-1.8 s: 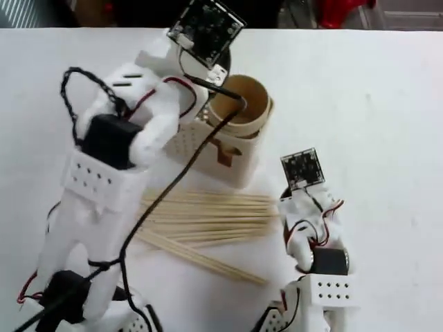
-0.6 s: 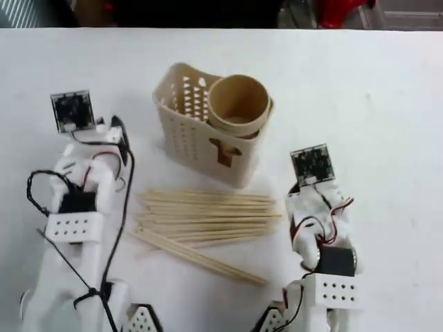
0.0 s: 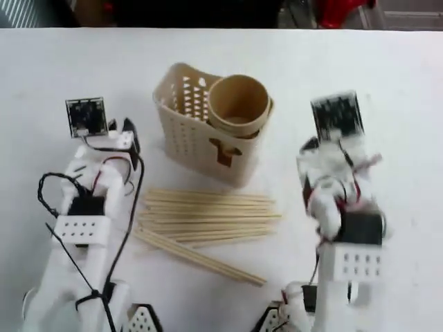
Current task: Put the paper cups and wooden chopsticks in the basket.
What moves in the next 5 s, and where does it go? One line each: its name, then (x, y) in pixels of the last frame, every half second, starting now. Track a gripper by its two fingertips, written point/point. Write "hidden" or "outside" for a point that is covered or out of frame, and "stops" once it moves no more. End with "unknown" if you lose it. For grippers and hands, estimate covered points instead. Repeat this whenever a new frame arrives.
stack of brown paper cups: (239, 106) (239, 106) (233, 111) (231, 114) (234, 108) (235, 107) (235, 107) (236, 106) (241, 102) (239, 104) (237, 107)
left gripper: (113, 120)/(127, 118) (115, 120)/(129, 119) (115, 120)/(129, 119) (115, 120)/(129, 119) (115, 120)/(129, 119) (115, 120)/(129, 119) (121, 120)/(134, 119) stops
right gripper: (314, 138)/(326, 136) (285, 86)/(303, 84) (273, 96)/(292, 94) (269, 102)/(289, 100) (283, 101)/(308, 96) (259, 96)/(283, 93) (246, 109)/(270, 105) (248, 113)/(267, 109) (257, 107)/(271, 105) (256, 109)/(270, 107) (256, 112)/(270, 110)

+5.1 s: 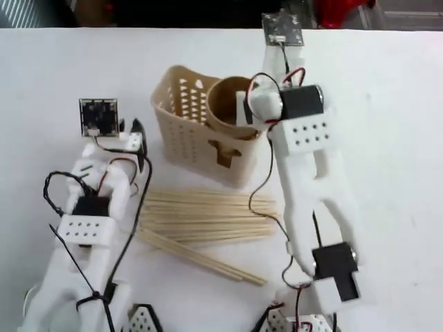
beige plastic basket: (210, 127) (213, 125) (225, 125) (240, 129) stops
stack of brown paper cups: (237, 108) (242, 105) (257, 106) (270, 108) stops
left gripper: (123, 120)/(136, 119) (123, 120)/(136, 119) (123, 120)/(136, 119) (123, 120)/(136, 119) (122, 120)/(135, 119) (118, 120)/(131, 119) (105, 129)/(118, 127) (91, 140)/(103, 136) (79, 149)/(91, 144) stops
right gripper: (255, 112)/(270, 110) (261, 111)/(274, 109) (277, 112)/(287, 109) (289, 113)/(301, 109) (288, 113)/(306, 107) (293, 111)/(312, 105) (271, 142)/(285, 132) (241, 181)/(251, 166) (215, 214)/(221, 196) (206, 222)/(209, 205) (205, 220)/(209, 204)

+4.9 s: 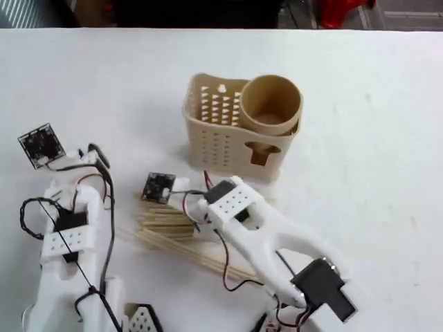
wooden chopstick: (208, 209) (209, 208) (213, 206) (213, 180) (209, 117) (204, 54) (208, 40) (200, 89) (202, 100) stops
wooden chopstick: (181, 254) (181, 254) (179, 261) (176, 269) (174, 274) (171, 279) stops
left gripper: (79, 149)/(91, 144) (79, 149)/(91, 144) (79, 149)/(91, 144) (79, 149)/(91, 144) (79, 149)/(91, 144) (79, 149)/(91, 144) (79, 149)/(91, 144) (76, 151)/(88, 145) (65, 159)/(79, 152) (109, 184)/(122, 187) (140, 201)/(146, 215)
right gripper: (204, 221)/(208, 204) (207, 213)/(209, 203) (211, 210)/(214, 202) (212, 184)/(216, 177) (206, 122)/(213, 116) (201, 59)/(211, 55) (203, 38)/(214, 35) (207, 46)/(225, 43) (249, 143)/(267, 137) (268, 200)/(285, 193) (279, 209)/(295, 203)

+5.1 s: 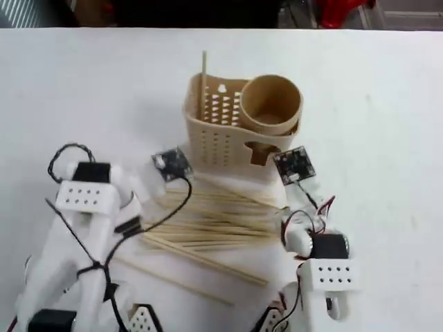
pair of wooden chopsticks: (202, 259) (202, 259) (200, 254) (198, 249) (197, 246) (197, 246) (197, 249) (198, 256) (198, 264) (197, 270) (195, 274)
left gripper: (145, 203)/(150, 220) (166, 224)/(166, 245) (170, 226)/(172, 247) (175, 228)/(177, 249) (178, 232)/(180, 252) (181, 232)/(183, 251) (185, 225)/(189, 244) (187, 222)/(192, 241) (190, 218)/(195, 237) (194, 218)/(198, 234) (196, 218)/(199, 230)

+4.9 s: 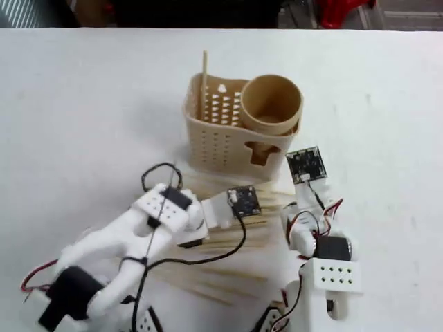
wooden chopstick: (203, 100) (203, 100) (203, 100) (203, 100) (203, 100) (203, 100) (203, 100) (203, 100) (210, 102) (217, 103) (217, 103)
pair of wooden chopsticks: (204, 224) (204, 213) (201, 164) (197, 90) (200, 58) (204, 38) (204, 41) (201, 55) (213, 88) (230, 110) (230, 110)
left gripper: (197, 219)/(200, 232) (191, 212)/(194, 221) (184, 171)/(190, 177) (177, 108)/(187, 112) (186, 68)/(197, 71) (199, 34)/(210, 35) (199, 37)/(210, 40) (195, 59)/(207, 62) (186, 72)/(199, 74) (149, 73)/(165, 74) (123, 119)/(139, 120)
right gripper: (286, 206)/(302, 201) (286, 206)/(302, 201) (286, 206)/(302, 201) (286, 206)/(302, 201) (284, 206)/(300, 201) (282, 206)/(298, 201) (282, 206)/(298, 201) (282, 206)/(298, 201) (282, 206)/(298, 201) (282, 206)/(298, 201) (262, 218)/(274, 206)

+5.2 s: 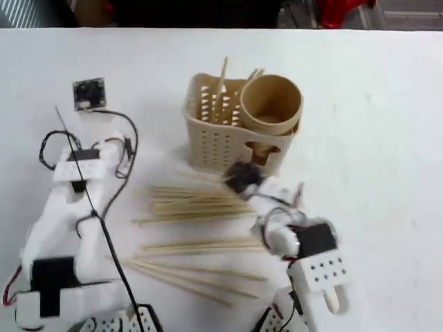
few wooden chopsticks: (205, 244) (205, 244) (204, 242) (201, 235) (204, 232) (206, 229) (212, 211) (223, 172) (233, 174) (234, 202) (230, 214)
left gripper: (112, 137)/(128, 138) (82, 136)/(96, 134) stops
right gripper: (254, 223)/(264, 208) (217, 245)/(219, 225) (212, 245)/(214, 227) (212, 236)/(215, 222) (214, 235)/(217, 223) (216, 234)/(219, 224) (223, 222)/(227, 214) (237, 194)/(243, 187) (241, 191)/(248, 184) (237, 209)/(242, 201) (234, 220)/(237, 210)

